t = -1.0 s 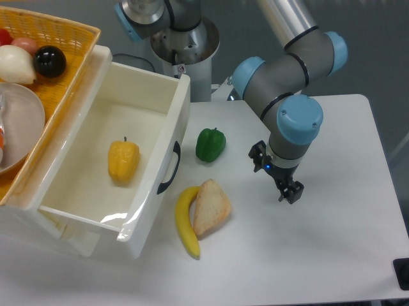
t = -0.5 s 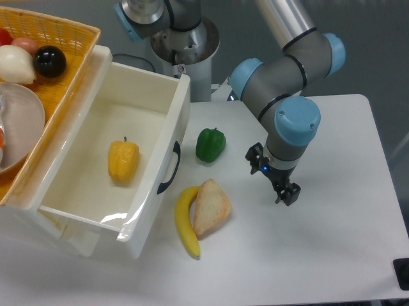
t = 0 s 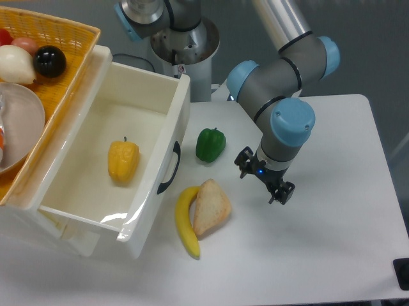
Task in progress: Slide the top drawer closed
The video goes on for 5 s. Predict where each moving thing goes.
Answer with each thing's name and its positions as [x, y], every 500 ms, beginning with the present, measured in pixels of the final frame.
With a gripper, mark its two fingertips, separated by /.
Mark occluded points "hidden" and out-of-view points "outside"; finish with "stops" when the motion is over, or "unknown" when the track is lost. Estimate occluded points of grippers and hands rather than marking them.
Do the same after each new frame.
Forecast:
white top drawer: [116, 157] [116, 157] [116, 157] [116, 157] [116, 157] [116, 157] [111, 156] [103, 155] [96, 153] [90, 151] [83, 149]
yellow bell pepper: [123, 161] [123, 161] [123, 161] [123, 161] [123, 161] [123, 161] [117, 159] [110, 157] [102, 156] [96, 154] [88, 152]
gripper: [269, 200]/[243, 176] [250, 201]/[238, 194] [228, 191]/[228, 191] [207, 184]/[207, 184] [187, 177]/[187, 177] [180, 174]/[180, 174] [174, 169]/[174, 169] [165, 167]/[165, 167] [155, 166]/[155, 166] [149, 164]/[149, 164] [139, 162]/[139, 162]

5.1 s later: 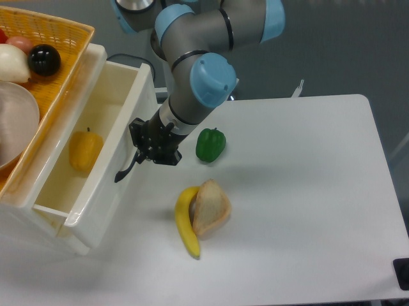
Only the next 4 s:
white top drawer: [81, 149] [70, 145] [61, 143] [53, 141] stops
yellow bell pepper: [86, 151] [73, 148] hidden hidden hidden hidden hidden hidden hidden
gripper: [138, 162]/[138, 162] [123, 154]/[123, 154] [111, 152]/[111, 152] [103, 150]/[103, 150] [103, 151]/[103, 151] [133, 159]/[128, 155] [212, 174]/[200, 167] [299, 175]/[267, 158] [334, 175]/[303, 157]

